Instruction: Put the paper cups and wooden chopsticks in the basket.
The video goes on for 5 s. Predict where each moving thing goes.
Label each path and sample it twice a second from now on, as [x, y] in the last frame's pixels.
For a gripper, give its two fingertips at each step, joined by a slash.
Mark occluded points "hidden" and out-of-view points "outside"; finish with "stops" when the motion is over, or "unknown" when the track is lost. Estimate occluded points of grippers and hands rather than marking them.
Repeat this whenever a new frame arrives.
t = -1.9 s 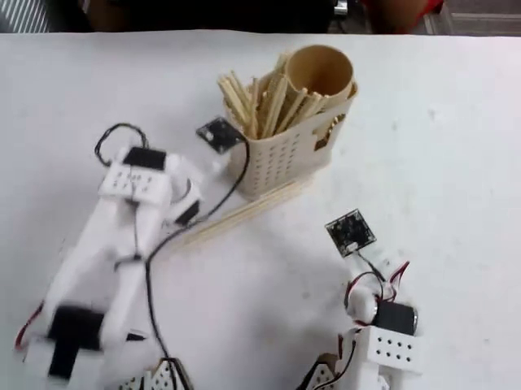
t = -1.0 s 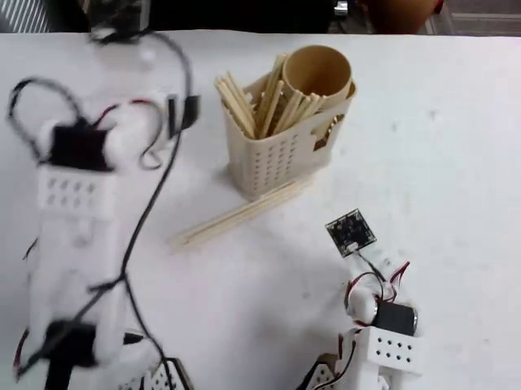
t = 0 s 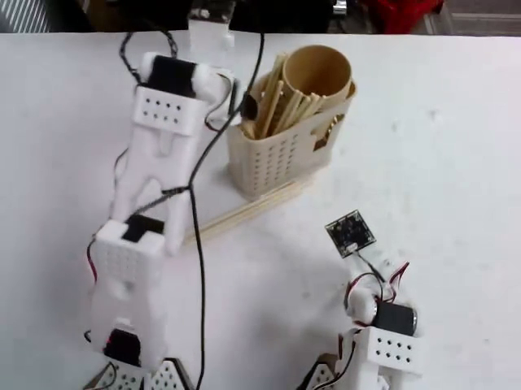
beige plastic basket: [287, 134] [285, 124] [282, 117] stops
left gripper: [225, 109]/[246, 114] [228, 102]/[245, 107] [225, 96]/[239, 100] [211, 90]/[226, 93] [192, 84]/[210, 86] [176, 114]/[196, 118] [189, 177]/[205, 186] [195, 204]/[209, 215] [200, 209]/[213, 221] [201, 213]/[214, 226] [201, 216]/[214, 229]

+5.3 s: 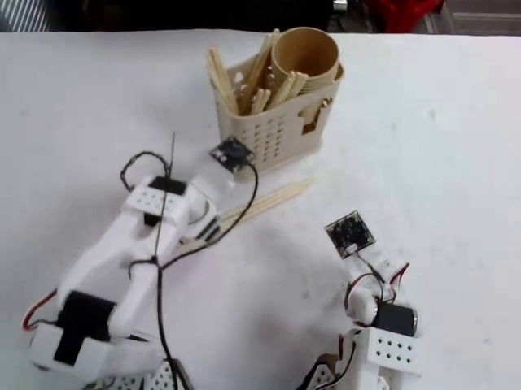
wooden chopstick: [247, 216] [247, 216] [235, 208] [234, 210] [233, 231] [234, 245] [234, 245] [236, 242] [238, 237] hidden hidden
wooden chopstick: [241, 215] [241, 215] [232, 206] [230, 204] [230, 227] [231, 236] [236, 225] [240, 221] stops
wooden chopstick: [234, 211] [234, 211] [230, 203] [230, 202] [236, 212] [239, 217] [236, 213] stops
left gripper: [202, 217]/[215, 230] [205, 218]/[217, 234] [212, 213]/[219, 223] [208, 212]/[214, 222] [211, 230]/[219, 243] [213, 236]/[222, 251] [231, 226]/[240, 241] [246, 224]/[253, 237] [252, 225]/[256, 233] [250, 158]/[258, 164] [249, 91]/[259, 96]

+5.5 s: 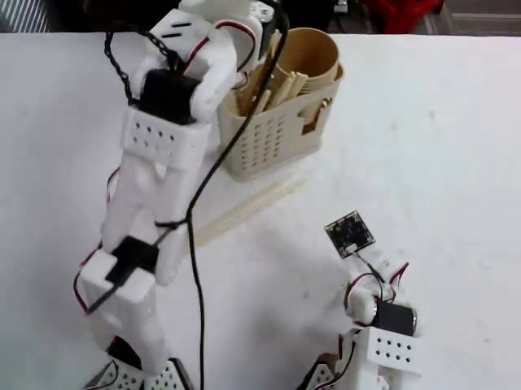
left gripper: [248, 24]/[260, 27] [252, 47]/[264, 50] [253, 51]/[265, 55] [252, 53]/[265, 56] [242, 64]/[256, 69] [231, 76]/[248, 82] [224, 123]/[240, 133] [227, 196]/[239, 210] [232, 214]/[244, 228] [233, 207]/[247, 223] [236, 200]/[252, 219]

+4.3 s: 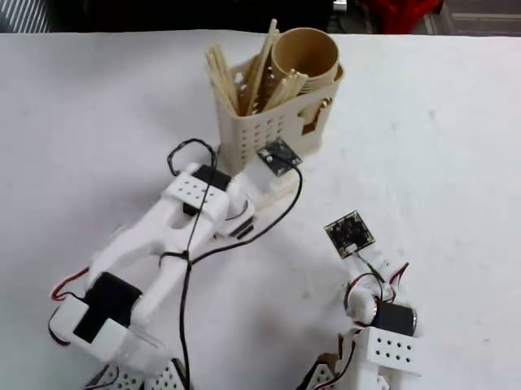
wooden chopstick: [257, 75] [257, 74] [256, 75] [256, 76] [256, 76] [256, 76] hidden hidden hidden hidden [254, 89]
wooden chopstick: [241, 219] [241, 217] [241, 217] [243, 218] [243, 218] [246, 194] [256, 135] [265, 76] [261, 60] [250, 73] [238, 85]
wooden chopstick: [235, 211] [235, 210] [236, 210] [239, 214] [239, 218] stops
left gripper: [232, 210]/[245, 225] [235, 202]/[250, 221] [239, 197]/[255, 217] [249, 200]/[261, 215] [254, 204]/[267, 220] [252, 186]/[267, 206] [252, 138]/[265, 152] [252, 90]/[264, 99] [249, 94]/[262, 103] [246, 134]/[260, 146] [242, 173]/[258, 188]

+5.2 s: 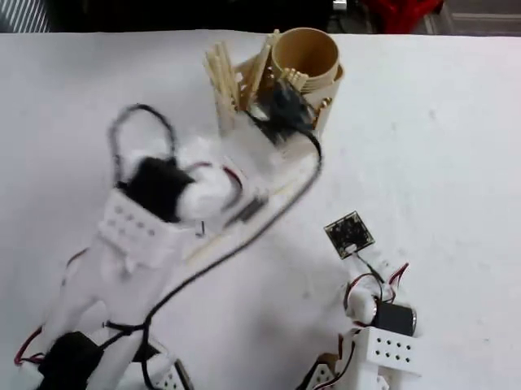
wooden chopstick: [239, 221] [239, 221] [241, 219] [243, 216] hidden hidden hidden [250, 47] [239, 67] [227, 92] [227, 92]
left gripper: [241, 188]/[257, 206] [254, 212]/[265, 227] [261, 200]/[271, 214] [265, 194]/[272, 204] [260, 140]/[269, 148] [255, 86]/[266, 92] [251, 32]/[263, 37] [245, 49]/[257, 53] [228, 65]/[246, 69] [194, 99]/[220, 106] [158, 151]/[182, 157]

